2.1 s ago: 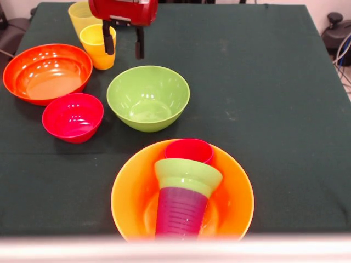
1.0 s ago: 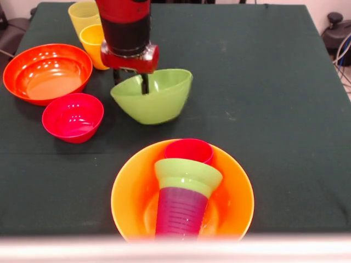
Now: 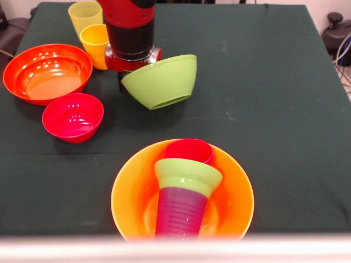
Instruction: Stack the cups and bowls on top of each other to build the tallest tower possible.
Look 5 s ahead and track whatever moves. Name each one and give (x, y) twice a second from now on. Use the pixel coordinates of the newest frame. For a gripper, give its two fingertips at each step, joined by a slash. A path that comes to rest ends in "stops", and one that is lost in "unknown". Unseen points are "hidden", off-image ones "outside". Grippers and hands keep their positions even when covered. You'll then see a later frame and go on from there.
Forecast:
large green bowl: (162, 82) (152, 54) (143, 25) (129, 71) (156, 95) (195, 85) (210, 72) (195, 70) (160, 73) (148, 88) (181, 85)
gripper: (144, 93)/(130, 91) (126, 22)/(126, 22) (110, 2)/(110, 2) (93, 65)/(93, 65) (123, 86)/(123, 86) (169, 68)/(169, 68) (181, 54)/(181, 54) (159, 46)/(159, 46) (123, 52)/(123, 52) (110, 78)/(110, 78) (143, 68)/(143, 68)

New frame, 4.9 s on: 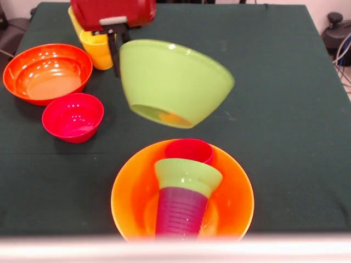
large green bowl: (174, 82) (236, 106) (260, 80) stops
gripper: (164, 61)/(163, 61) (238, 25)/(212, 35) (241, 12)/(217, 22) (221, 25)/(198, 32) (200, 59)/(179, 61) (189, 57)/(169, 59) (175, 42)/(153, 43) (178, 51)/(157, 51) (224, 82)/(203, 83) (251, 90)/(230, 91) (235, 111)/(214, 111)

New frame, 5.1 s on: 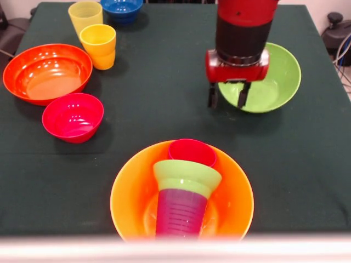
large green bowl: (259, 77) (249, 85) (248, 88) (256, 89) (271, 94) (287, 98) (297, 98) (301, 100) (285, 74) (242, 62) (195, 81)
gripper: (239, 108)/(218, 108) (218, 114)/(198, 113) (217, 112)/(198, 112) (225, 107)/(205, 106) (245, 105)/(225, 104) (268, 105)/(247, 104) (264, 109)/(262, 109) (266, 109)/(266, 109) (254, 70)/(254, 70) (190, 24)/(190, 24) (151, 77)/(151, 77)

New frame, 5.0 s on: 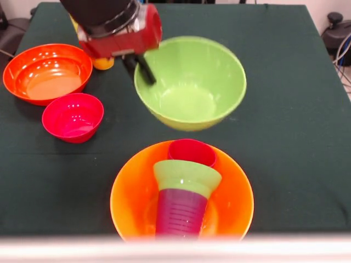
large green bowl: (190, 83) (220, 122) (228, 117) (216, 129) (202, 150) (196, 160) (181, 178) (167, 176) (163, 145) (162, 89) (158, 73)
small pink bowl: (73, 118) (73, 118) (73, 118) (73, 118) (73, 118) (73, 118) (73, 118) (73, 118) (73, 118) (64, 121) (36, 131)
gripper: (150, 98)/(150, 98) (171, 125)/(171, 125) (176, 114)/(176, 114) (163, 140)/(163, 140) (155, 159)/(155, 159) (155, 160)/(152, 160) (168, 158)/(141, 164) (169, 152)/(143, 158) (162, 110)/(136, 117) (141, 36)/(113, 43) (131, 25)/(101, 31)

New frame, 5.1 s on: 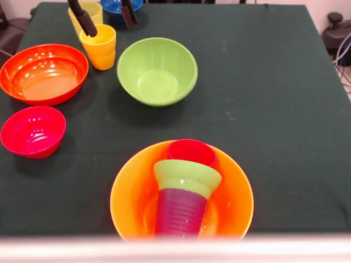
gripper: (131, 25)/(101, 32) (128, 20)/(98, 27) (129, 29)/(99, 36) (139, 7)/(109, 13) outside outside (132, 3)/(112, 1) (137, 19)/(118, 18) (139, 25)/(122, 24) (135, 25)/(118, 23) (123, 23)/(105, 21)

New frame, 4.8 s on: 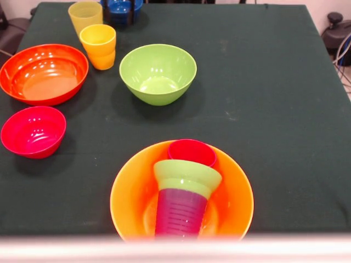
opaque yellow cup: (99, 47) (99, 47) (99, 47) (99, 47) (99, 46) (101, 44) (99, 36) (84, 35) (85, 24) (90, 13) (92, 16)
translucent yellow cup: (86, 23) (86, 23) (86, 23) (86, 23) (86, 23) (86, 23) (77, 17) (61, 15) stops
gripper: (129, 24)/(111, 21) (114, 25)/(95, 22) (113, 34)/(93, 33) (123, 41)/(103, 41) (126, 43)/(106, 42) (133, 48)/(116, 47) (114, 46)/(110, 46) (100, 43)/(100, 43) (103, 28)/(103, 28) (108, 14)/(108, 14) (115, 31)/(115, 31)

